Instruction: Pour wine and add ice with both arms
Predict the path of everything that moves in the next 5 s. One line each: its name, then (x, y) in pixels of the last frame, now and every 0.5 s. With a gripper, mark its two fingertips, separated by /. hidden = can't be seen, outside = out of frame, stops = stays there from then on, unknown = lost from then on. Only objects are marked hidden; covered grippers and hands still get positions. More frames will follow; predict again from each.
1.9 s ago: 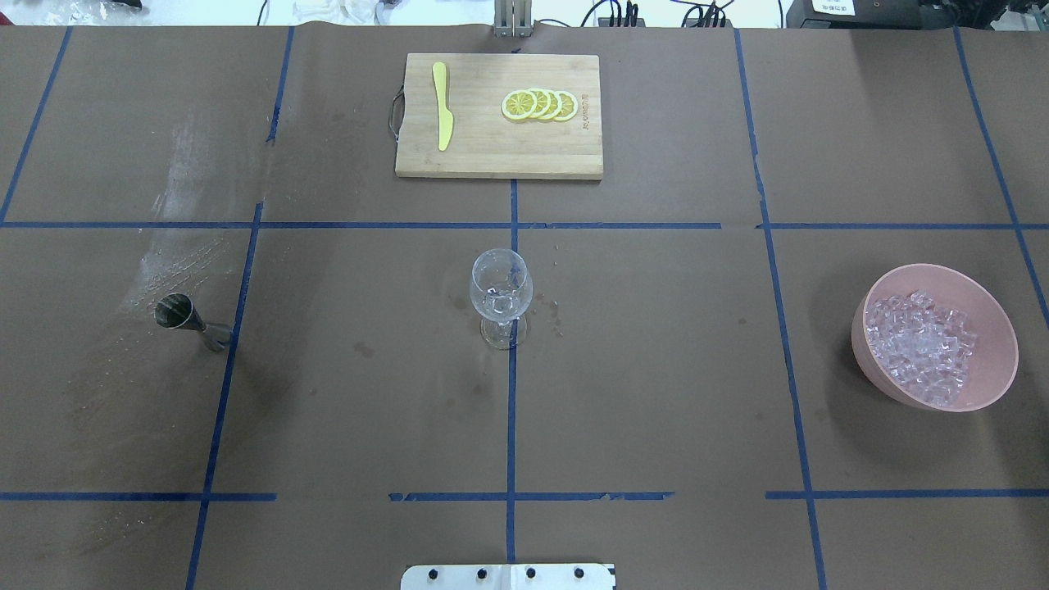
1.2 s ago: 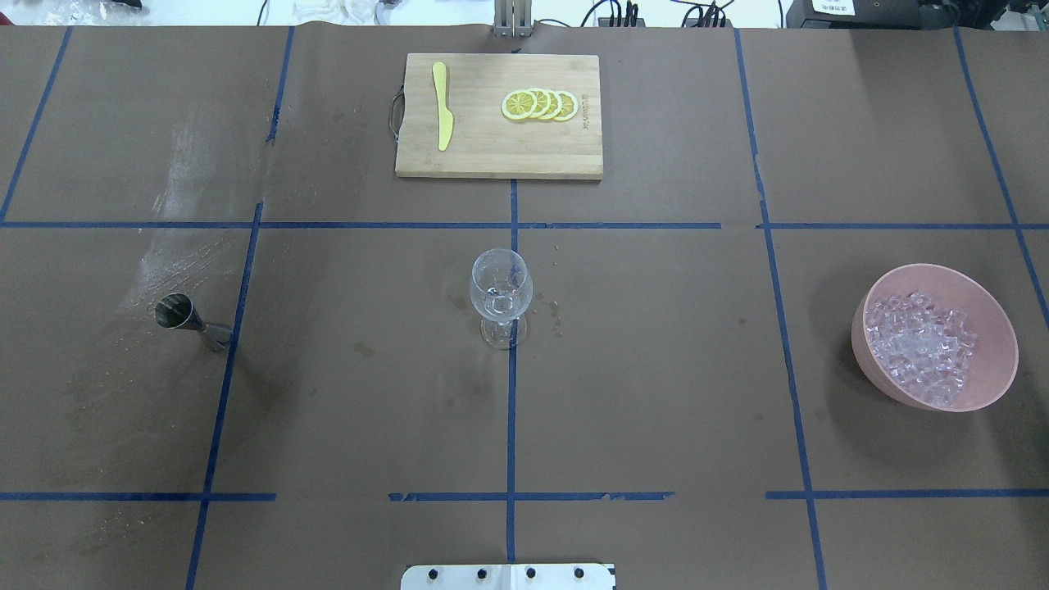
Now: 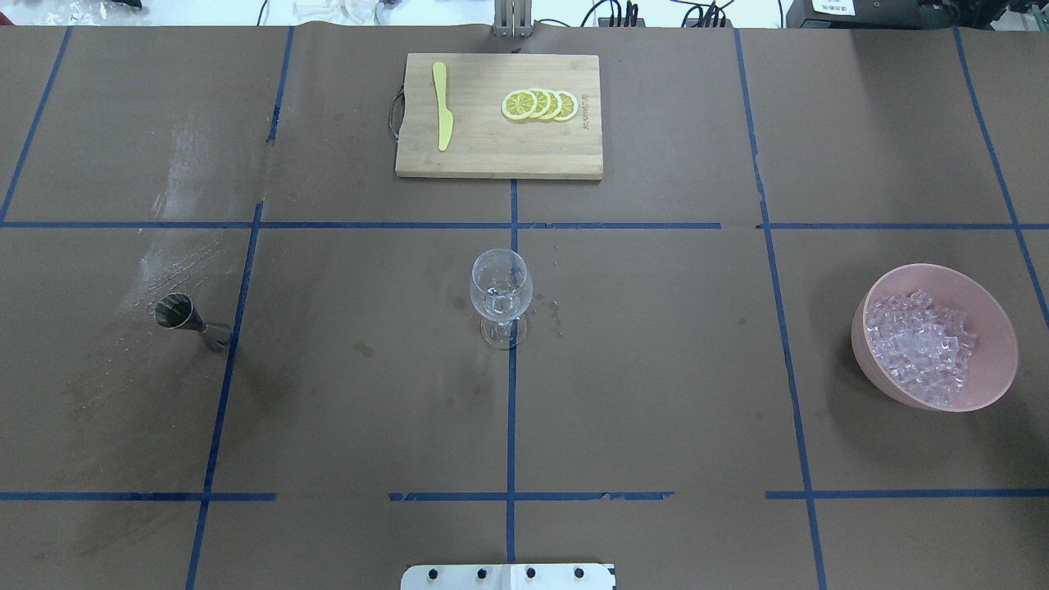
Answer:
robot's left gripper: outside outside (14, 152)/(74, 184) (81, 224)/(144, 245) (93, 262)/(161, 272) (122, 279)/(188, 287) (139, 292)/(204, 300) (152, 309)/(211, 316) (178, 325)/(219, 330) stops

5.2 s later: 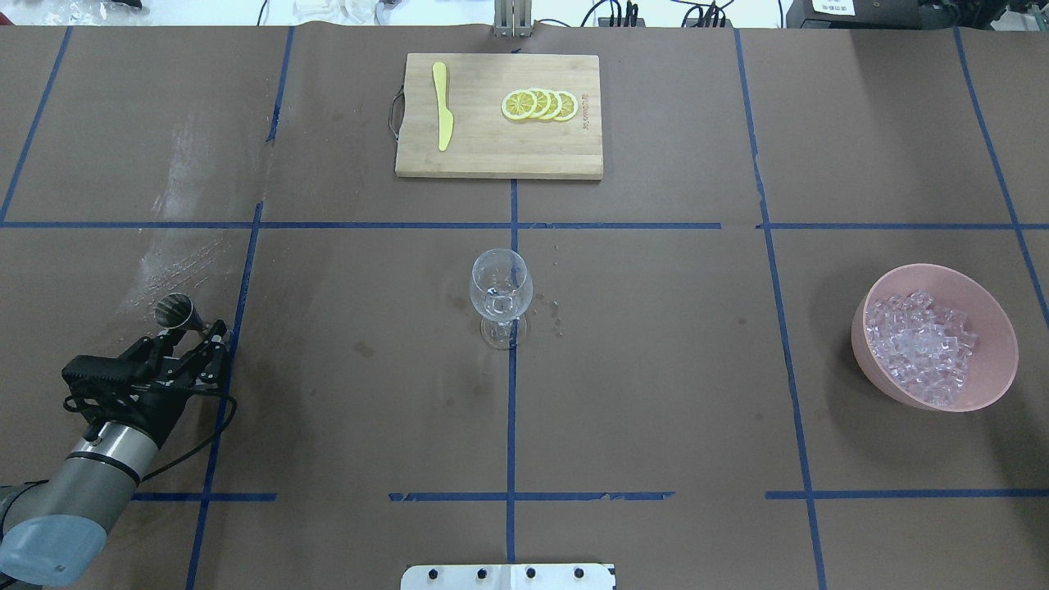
steel jigger: (193, 323) (196, 318) (198, 313) (200, 308) (261, 296) (325, 284) (389, 271) (418, 271) (424, 261) (442, 258) (448, 253)
robot's left gripper: (190, 321)/(224, 325) (192, 321)/(224, 324) (202, 317)/(216, 319) (205, 306)/(219, 308) (222, 274)/(238, 281) (310, 253)/(326, 262) (383, 260)/(398, 269) (414, 262)/(428, 272) (415, 255)/(429, 265) (437, 251)/(449, 262) (444, 245)/(455, 257)

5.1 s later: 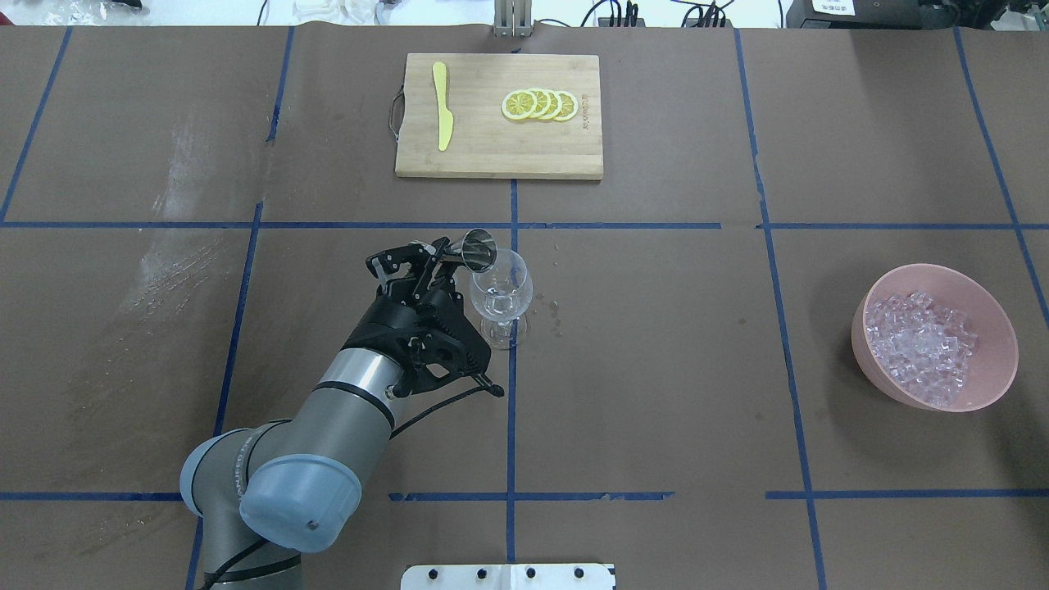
steel jigger: (449, 252) (442, 241) (430, 227) (424, 218) (426, 209) (430, 200) (424, 192) (403, 193) (364, 206) (294, 221) (225, 237)
robot's left gripper: (444, 242)/(454, 255) (436, 228)/(444, 242) (426, 214)/(432, 227) (422, 203)/(426, 216) (422, 193)/(423, 206) (430, 185)/(430, 197) (418, 175)/(421, 188) (413, 173)/(419, 187) (359, 193)/(371, 207) (259, 221)/(274, 232) (214, 247)/(229, 253)

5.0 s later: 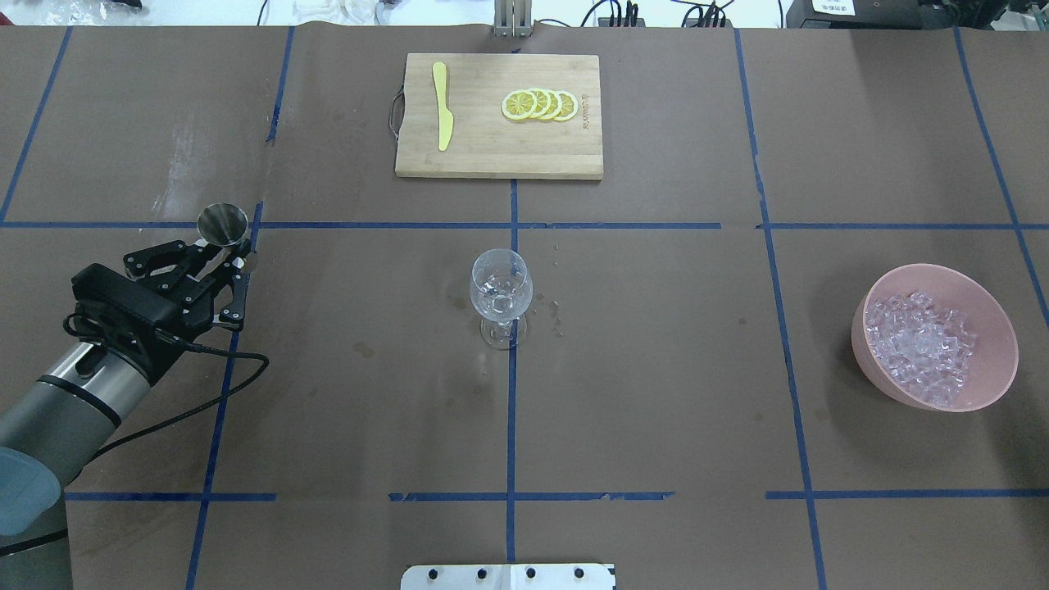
steel jigger: (228, 236) (182, 257) (183, 274) (190, 292) (197, 309) (193, 318) stops
robot's left gripper: (216, 246)/(231, 253) (184, 261)/(198, 264) (181, 280)/(195, 282) (197, 304)/(211, 307) (202, 311)/(216, 314) (184, 307)/(222, 314) (134, 284)/(199, 290) (117, 271)/(184, 277) (98, 224)/(163, 244) outside/(63, 178) outside

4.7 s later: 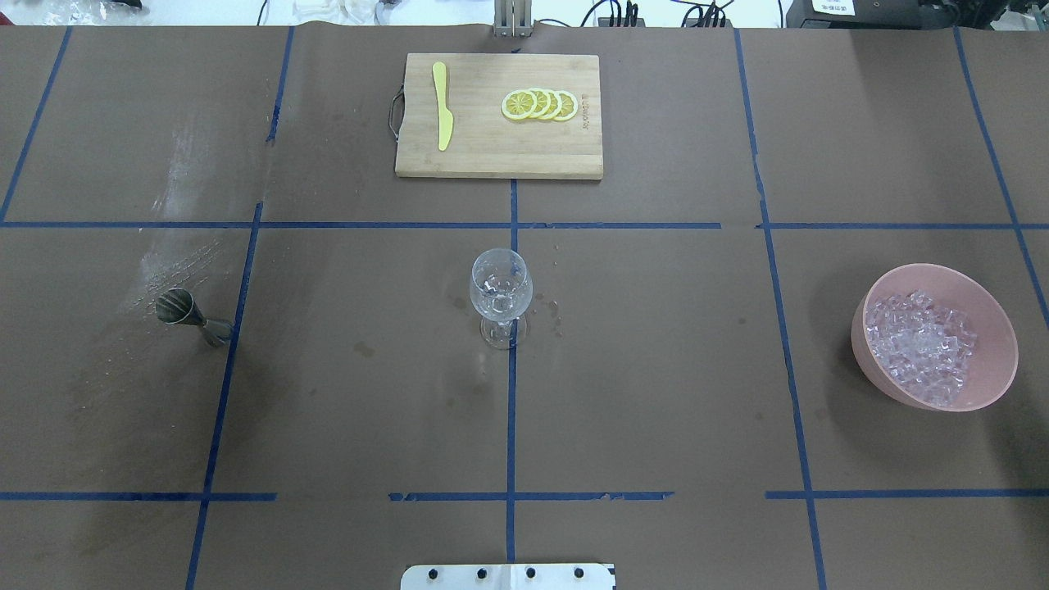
clear ice cube: (903, 347) (903, 347) (903, 347) (903, 347) (903, 347) (903, 347) (903, 347) (903, 347) (906, 339) (848, 299) (703, 246)
robot's right gripper: outside outside outside (1030, 262)/outside (941, 299)/(998, 287) (909, 325)/(957, 312) (900, 340)/(944, 327) (901, 347)/(930, 338) (901, 338)/(917, 332) (832, 283)/(850, 277) (688, 242)/(709, 237)

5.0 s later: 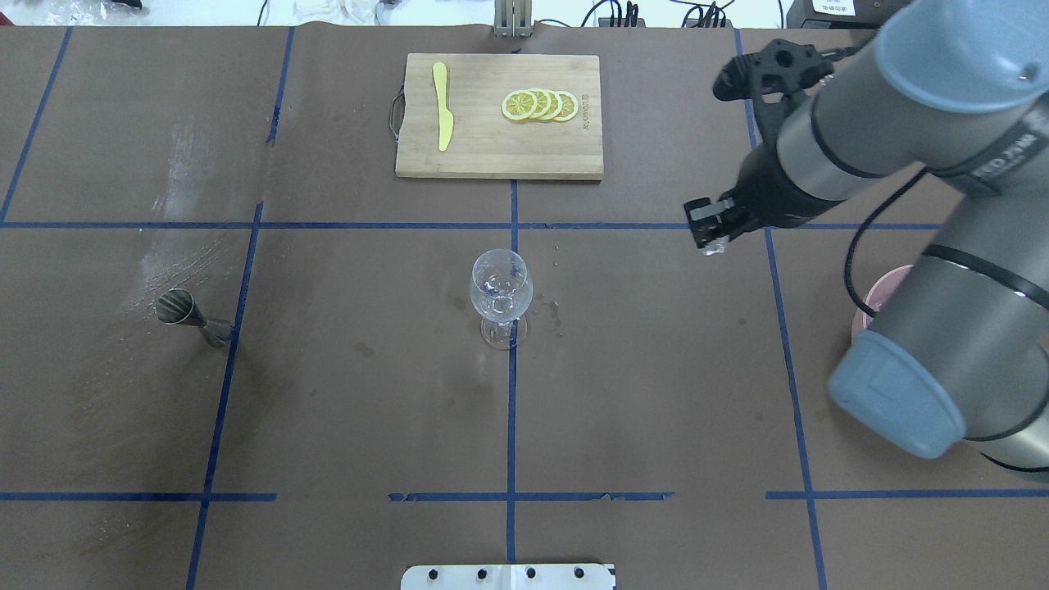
clear ice cube: (713, 246) (554, 244) (500, 262) (500, 281) (500, 297) stops
robot's right gripper: (698, 243)/(719, 238) (528, 238)/(552, 237) (485, 251)/(508, 249) (487, 259)/(510, 257) (466, 262)/(525, 258) (481, 237)/(560, 232) (682, 187)/(754, 171) (927, 181)/(990, 153) outside outside outside

